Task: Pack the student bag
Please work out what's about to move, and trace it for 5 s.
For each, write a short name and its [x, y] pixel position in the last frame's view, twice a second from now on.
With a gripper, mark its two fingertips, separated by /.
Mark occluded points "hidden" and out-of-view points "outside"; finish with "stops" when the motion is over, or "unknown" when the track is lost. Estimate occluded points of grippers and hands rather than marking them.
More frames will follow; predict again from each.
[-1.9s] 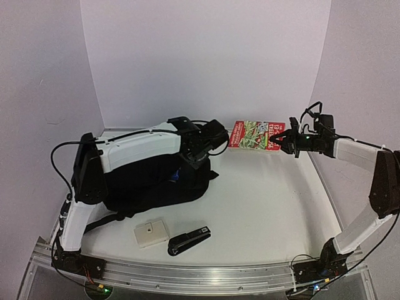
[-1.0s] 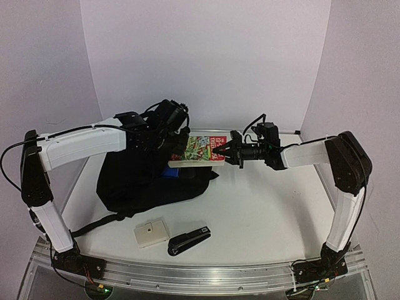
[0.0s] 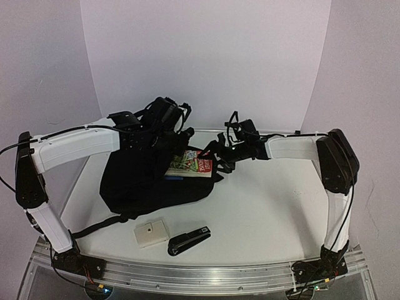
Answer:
red paperback book: [185, 163] [186, 164] [186, 164] [186, 164] [175, 163] [168, 163] hidden [152, 166] hidden hidden hidden
black backpack: [154, 172] [154, 172] [154, 172] [154, 172] [154, 172] [154, 172] [154, 172] [154, 173] [155, 176] [160, 177] [176, 176]
left gripper: [176, 151]/[177, 152] [176, 151]/[177, 152] [176, 151]/[177, 152] [176, 151]/[177, 152] [176, 151]/[178, 152] [177, 151]/[179, 152] [171, 148]/[173, 150] [151, 143]/[153, 145] [160, 152]/[160, 156] [173, 163]/[170, 169] [155, 177]/[155, 181]
right gripper: [198, 156]/[206, 167] [201, 156]/[208, 166] [192, 157]/[202, 165] [211, 158]/[221, 165] [196, 159]/[206, 165] [181, 159]/[190, 166] [172, 160]/[180, 166] [188, 154]/[199, 161] [204, 153]/[214, 159] [208, 157]/[214, 162] [228, 158]/[231, 162]

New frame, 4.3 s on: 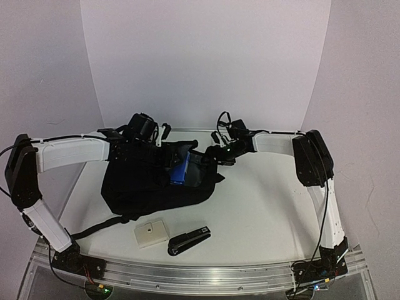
black backpack: [155, 178] [171, 177] [194, 173] [218, 168] [218, 171] [220, 172] [217, 168] [209, 159] stops
blue book: [177, 169] hidden hidden [223, 182] hidden [235, 181] [235, 182] hidden hidden hidden hidden
left gripper: [179, 158]/[175, 166] [161, 173]/[160, 177] [166, 176]/[166, 179] [196, 154]/[196, 157] [208, 144]/[206, 148] [196, 153]/[188, 165] [196, 161]/[192, 168] [191, 142]/[190, 145] [192, 131]/[186, 139] [216, 190]/[206, 196] [219, 185]/[210, 192]
right gripper: [202, 157]/[208, 163] [221, 158]/[225, 162] [247, 160]/[249, 164] [259, 173]/[261, 176] [243, 179]/[246, 183] [255, 165]/[260, 173] [234, 172]/[241, 181] [211, 169]/[219, 177] [243, 152]/[253, 158] [238, 167]/[246, 176] [233, 170]/[237, 174]

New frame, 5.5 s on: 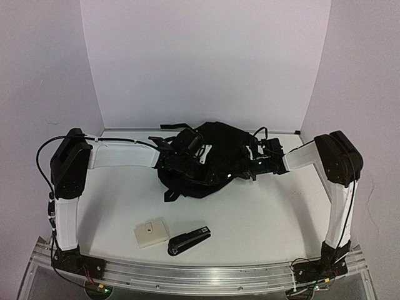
left gripper: [221, 179]/[212, 186] [227, 176]/[218, 182] [227, 177]/[221, 182] [226, 176]/[220, 181] [225, 175]/[219, 180] [224, 173]/[219, 178] [224, 172]/[220, 177] [227, 172]/[222, 176] [229, 171]/[225, 175] [228, 168]/[223, 173] [229, 173]/[224, 177]

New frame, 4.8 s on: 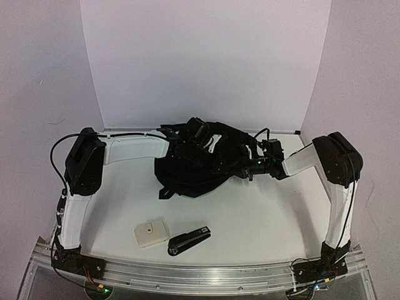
left gripper: [229, 169]/[224, 174] [230, 178]/[224, 181] [230, 177]/[224, 180] [230, 175]/[223, 179] [228, 173]/[222, 177] [226, 170]/[221, 175] [228, 173]/[222, 177] [238, 178]/[232, 182] [232, 165]/[227, 170] [224, 164]/[219, 169] [225, 171]/[222, 174]

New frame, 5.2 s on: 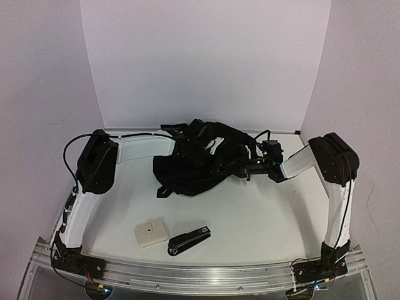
black backpack: [201, 159] [201, 159] [201, 159] [202, 159] [205, 159] [209, 160] [212, 162] stops
left gripper: [226, 171]/[223, 173] [222, 170]/[221, 171] [212, 172]/[211, 174] [201, 173]/[200, 174] [196, 174]/[194, 175] [204, 176]/[203, 177] [213, 177]/[209, 180] [208, 177]/[202, 183] [206, 176]/[198, 182] [209, 175]/[203, 180] [213, 177]/[206, 181]
right gripper: [227, 169]/[228, 171] [227, 169]/[228, 171] [227, 169]/[228, 171] [228, 168]/[229, 171] [233, 167]/[234, 170] [245, 158]/[248, 163] [244, 167]/[250, 173] [235, 183]/[241, 189] stops

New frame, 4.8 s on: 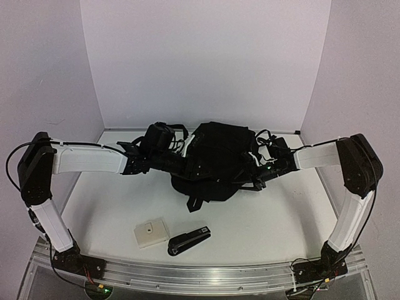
left gripper: [212, 175]/[206, 179] [214, 182]/[208, 187] [216, 174]/[213, 177] [215, 178]/[211, 181] [216, 180]/[212, 183] [218, 185]/[213, 189] [220, 193]/[212, 199] [219, 192]/[209, 198] [212, 179]/[205, 184] [208, 174]/[202, 178] [202, 177]/[194, 183]
right gripper: [232, 182]/[239, 189] [232, 182]/[239, 189] [232, 182]/[239, 189] [232, 182]/[239, 189] [232, 182]/[239, 189] [233, 180]/[241, 186] [237, 175]/[244, 180] [235, 173]/[242, 178] [226, 176]/[231, 180] [216, 181]/[221, 185] [215, 180]/[219, 184]

